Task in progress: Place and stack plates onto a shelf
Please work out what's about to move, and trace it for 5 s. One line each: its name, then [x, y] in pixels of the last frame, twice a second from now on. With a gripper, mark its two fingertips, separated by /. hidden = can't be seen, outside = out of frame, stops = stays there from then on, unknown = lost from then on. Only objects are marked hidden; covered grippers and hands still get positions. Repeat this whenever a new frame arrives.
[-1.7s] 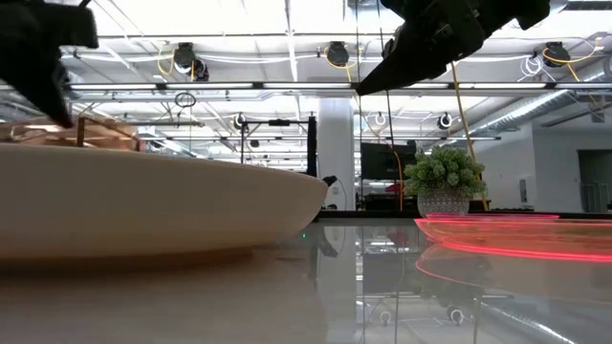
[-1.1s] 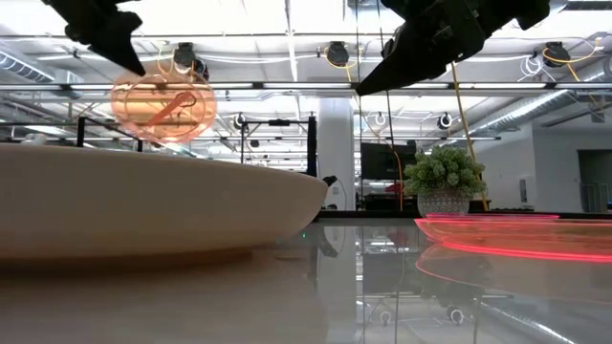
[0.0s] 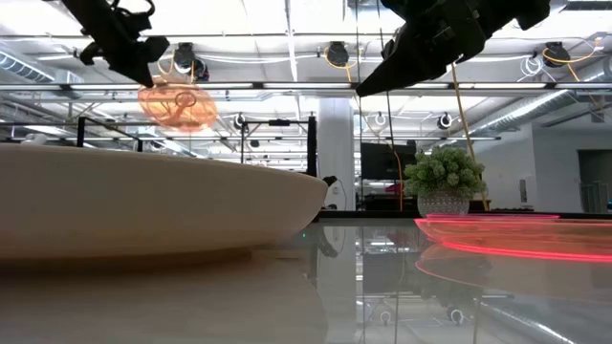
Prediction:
translucent orange plate: [178, 105] [181, 110] [184, 115] [185, 117] [188, 98] [179, 107] [175, 139] [172, 145] [170, 155] hidden hidden
robot's left gripper: [150, 87]/[151, 87] [166, 99]/[167, 98] [170, 109]/[170, 109] [149, 118]/[150, 118] [154, 107]/[155, 107] [153, 121]/[153, 121] [147, 151]/[148, 151] [139, 156]/[140, 155] [137, 168]/[140, 166] stops

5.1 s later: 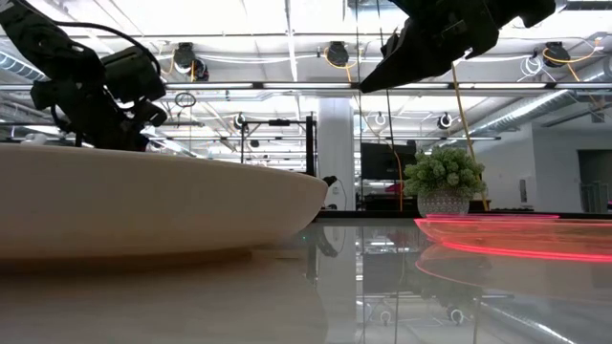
opaque pale pink plate: hidden hidden hidden hidden hidden hidden hidden hidden hidden [610, 212] [610, 186]
robot's left gripper: [135, 171]/[140, 166] [132, 170]/[138, 167] [158, 163]/[164, 162] [187, 116]/[192, 113] [192, 65]/[193, 60] [174, 52]/[172, 46] [188, 75]/[186, 70] [212, 32]/[209, 27] [221, 9]/[218, 3] stops
robot's right gripper: [359, 84]/[358, 85] [359, 85]/[358, 85] [360, 85]/[359, 85] [359, 85]/[358, 85] [360, 84]/[360, 85] [431, 74]/[430, 77] [604, 64]/[594, 74] outside outside outside outside

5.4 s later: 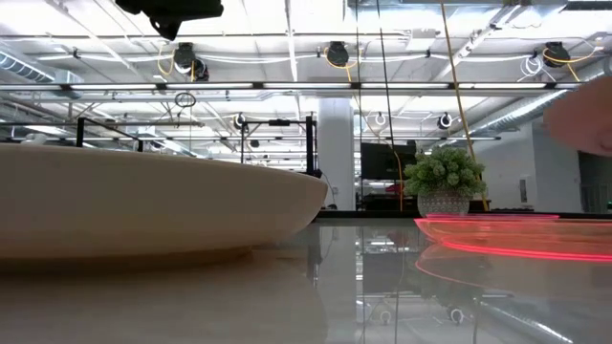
opaque pale pink plate: [608, 117] [527, 72] [408, 66] [336, 80] [295, 82] [254, 83] [240, 99] [244, 125] [248, 150] [251, 164] hidden
robot's left gripper: [221, 10]/[218, 4] [221, 12]/[218, 6] [213, 23]/[211, 16] [205, 32]/[203, 25] [198, 18]/[195, 10] [197, 15]/[194, 7] [197, 15]/[194, 7] [196, 15]/[194, 7] [196, 15]/[193, 7] [195, 18]/[192, 10] [192, 23]/[190, 16]
robot's right gripper: outside [576, 39]/[576, 39] [444, 55]/[444, 55] [365, 79]/[365, 79] [300, 72]/[300, 72] [267, 82]/[267, 82] [262, 124]/[262, 124] [267, 138]/[267, 138] [279, 157]/[278, 157] [278, 157]/[276, 155] [274, 129]/[273, 126]

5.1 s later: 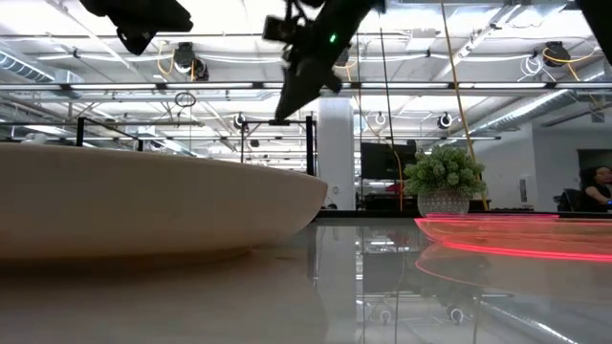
translucent orange plate: [537, 237] [537, 237] [537, 237] [537, 237] [544, 232] [550, 226] [553, 214] [528, 174] [441, 120] [354, 65] [322, 54]
robot's left gripper: [190, 26]/[187, 18] [170, 29]/[166, 21] [127, 19]/[118, 9] [128, 21]/[120, 11] [134, 46]/[126, 38] [143, 48]/[136, 41] [146, 49]/[139, 42] [158, 43]/[152, 36] [172, 7]/outside outside [240, 28]/[221, 29]
robot's right gripper: [279, 116]/[278, 114] [320, 90]/[319, 91] [363, 42]/[359, 47] [606, 49]/[563, 73] outside outside outside outside [499, 48]/[499, 48] outside [364, 1]/[364, 1]

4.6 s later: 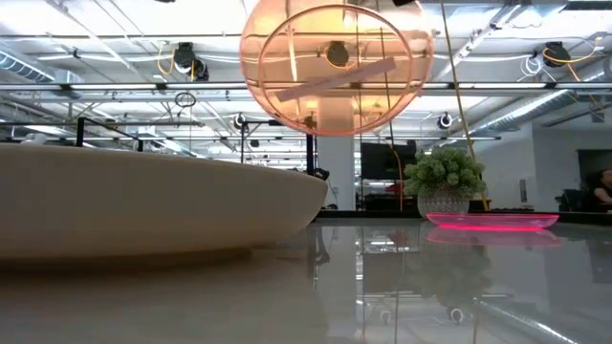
translucent orange plate: [337, 54] [319, 54] [307, 54] [298, 62] [289, 71] [250, 89] [205, 109] [175, 135] [164, 152] hidden hidden
robot's left gripper: outside [242, 30]/[225, 31] [242, 41]/[227, 41] [235, 31]/[232, 31] [232, 46]/[231, 47] [198, 49]/[198, 50] [185, 91]/[185, 92] [178, 123]/[178, 123] [175, 153]/[175, 154] [180, 168]/[180, 169] [180, 168]/[183, 174]
robot's right gripper: outside [360, 3]/[360, 3] outside outside outside outside outside stops

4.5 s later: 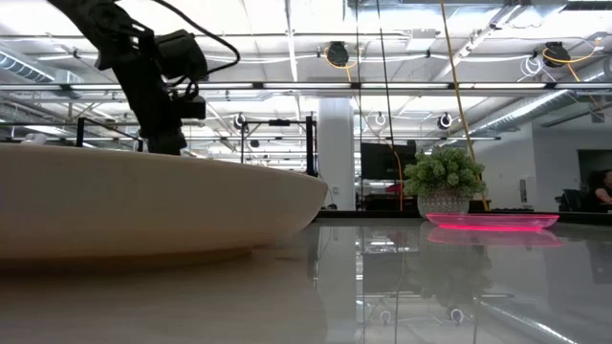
translucent magenta plate: [492, 222] [492, 222] [492, 222] [492, 222] [492, 222] [492, 222] [485, 220] [462, 205] [399, 130] [384, 118] [369, 107]
robot's left gripper: [180, 168]/[180, 169] [180, 168]/[183, 174] [177, 164]/[181, 170] [171, 152]/[175, 155] [183, 141]/[186, 142] [186, 138]/[189, 138] [189, 136]/[192, 136] [193, 133]/[196, 132] [199, 124]/[201, 122] [195, 119]/[195, 117] [194, 105]/[191, 99]
robot's right gripper: outside outside outside [468, 134]/[457, 132] [508, 218]/[494, 204] [507, 222]/[501, 215] [505, 219]/[505, 219] [477, 196]/[477, 196] [408, 107]/[408, 107] [390, 81]/[390, 81] [386, 82]/[386, 82]

